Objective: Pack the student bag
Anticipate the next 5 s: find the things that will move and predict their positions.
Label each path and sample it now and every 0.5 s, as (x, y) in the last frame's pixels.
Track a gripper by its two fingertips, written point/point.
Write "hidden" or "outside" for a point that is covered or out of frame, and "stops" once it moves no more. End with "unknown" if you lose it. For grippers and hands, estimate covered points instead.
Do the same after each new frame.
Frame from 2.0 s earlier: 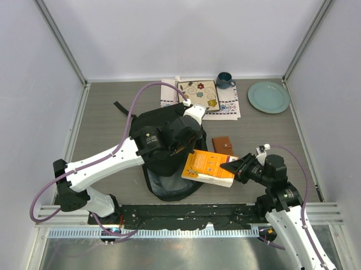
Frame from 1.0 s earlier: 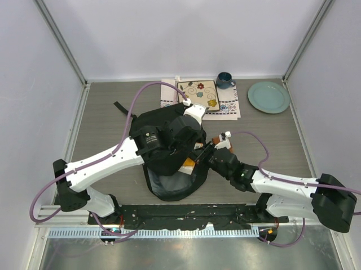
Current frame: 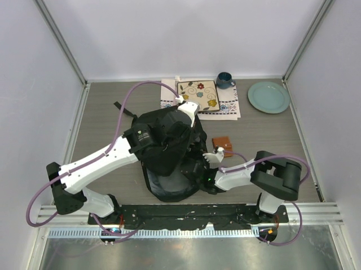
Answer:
black backpack: (170, 151) (171, 151) (171, 151) (171, 151) (171, 152) (171, 152) (171, 152) (171, 153) (171, 153) (173, 151) (178, 149)
robot's left gripper: (192, 140)/(192, 140) (189, 140)/(189, 140) (188, 139)/(188, 139) (188, 140)/(188, 140) (188, 143)/(188, 143) (189, 146)/(189, 146) (193, 165)/(195, 165) (184, 167)/(200, 174) (160, 163)/(180, 168) (139, 166)/(159, 165) (141, 169)/(161, 168)
robot's right gripper: (183, 141)/(189, 149) (180, 149)/(185, 155) (173, 153)/(173, 153) (173, 151)/(175, 152) (202, 160)/(208, 163) (202, 172)/(203, 172) (205, 172)/(206, 172) (213, 171)/(218, 174) (202, 171)/(213, 176) (202, 173)/(203, 174) (217, 157)/(217, 157)

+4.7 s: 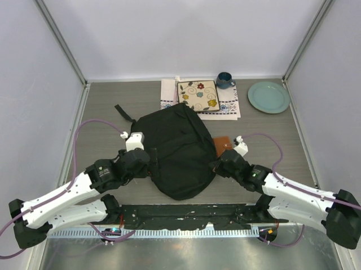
black backpack: (175, 150) (180, 148) (181, 147) (181, 147) (183, 148) (185, 148) stops
brown leather wallet: (223, 147) hidden hidden (230, 141) stops
robot's left gripper: (139, 167)/(160, 166) (143, 171)/(162, 169) (146, 169)/(162, 163) (160, 163)/(163, 162) (164, 159)/(164, 159) (166, 160)/(166, 160) (164, 164)/(172, 161) (164, 166)/(176, 162) (166, 164)/(174, 162) stops
robot's right gripper: (211, 164)/(211, 165) (215, 151)/(217, 151) (219, 144)/(230, 147) (202, 170)/(212, 171) (177, 191)/(184, 188) (171, 187)/(179, 186) (183, 169)/(193, 170) (172, 186)/(181, 185) (172, 185)/(181, 185) (174, 180)/(182, 180) (179, 177)/(179, 177)

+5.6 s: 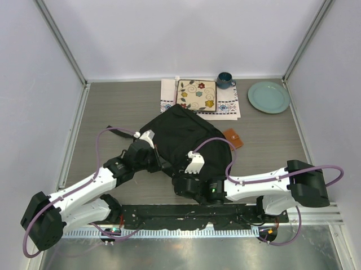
black backpack: (187, 149) (187, 149) (186, 149) (183, 148) (179, 148) (178, 148) (178, 149) (176, 149) stops
robot's left gripper: (170, 164)/(170, 164) (169, 164)/(169, 164) (166, 164)/(166, 164) (159, 163)/(159, 163) (148, 166)/(160, 161) (154, 182)/(165, 175) (168, 181)/(168, 181) (159, 179)/(159, 179) (145, 182)/(153, 177) (147, 170)/(163, 169) (172, 179)/(185, 191)
robot's right gripper: (174, 182)/(174, 182) (179, 184)/(179, 184) (188, 188)/(188, 188) (194, 189)/(194, 189) (188, 190)/(188, 190) (189, 188)/(189, 188) (190, 187)/(190, 187) (197, 185)/(197, 185) (200, 184)/(200, 184) (200, 184)/(200, 184) (201, 180)/(201, 180)

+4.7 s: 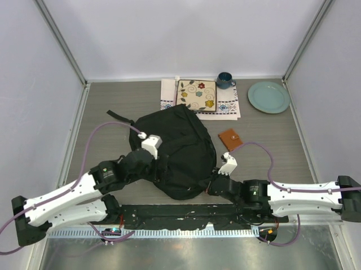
robot's left gripper: (157, 169)/(173, 174) (176, 184)/(187, 197) (182, 188)/(190, 197) (186, 192)/(186, 193) (182, 189)/(190, 196) (181, 188)/(189, 196) (185, 194)/(185, 194) (178, 195)/(178, 195) (169, 195)/(170, 196) (169, 180)/(185, 189) (185, 180)/(201, 191)
robot's right gripper: (200, 182)/(200, 182) (201, 179)/(201, 179) (201, 179)/(201, 179) (201, 180)/(201, 180) (201, 180)/(201, 180) (201, 180)/(201, 180) (201, 179)/(201, 179) (209, 173)/(209, 173) (216, 166)/(216, 166) stops

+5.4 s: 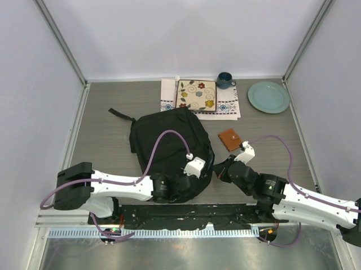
black backpack: (172, 154) (172, 157) (173, 161) (173, 165) stops
robot's left gripper: (190, 183)/(197, 188) (190, 189)/(190, 190) (183, 195)/(183, 195) (182, 205)/(182, 205) (178, 201)/(187, 206) (183, 196)/(197, 204) (184, 197)/(197, 206) (183, 196)/(195, 203) (191, 200)/(191, 200) (193, 201)/(194, 201) (177, 180)/(195, 189)
robot's right gripper: (214, 167)/(214, 167) (215, 166)/(215, 166) (217, 157)/(217, 157) (217, 139)/(217, 139) (202, 158)/(207, 158) (201, 170)/(208, 169) (200, 172)/(207, 170) (204, 174)/(206, 173) (207, 168)/(207, 168) (211, 162)/(211, 162) (208, 149)/(219, 151)

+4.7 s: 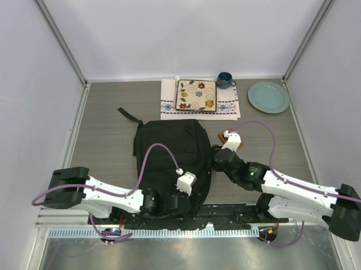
robot's left gripper: (186, 198)/(200, 205) (162, 157)/(182, 158) (174, 145)/(193, 144) (177, 151)/(193, 148) (185, 149)/(193, 147) (186, 149)/(189, 148) (187, 149)/(187, 149) (187, 149)/(187, 149) (188, 149)/(188, 149) (182, 151)/(182, 151) (158, 152)/(158, 152)
robot's right gripper: (208, 158)/(218, 158) (204, 151)/(215, 154) (203, 154)/(211, 157) (209, 154)/(215, 156) (211, 155)/(217, 157) (212, 155)/(217, 157) (204, 159)/(210, 161) (195, 158)/(201, 160) (196, 158)/(196, 158) stops

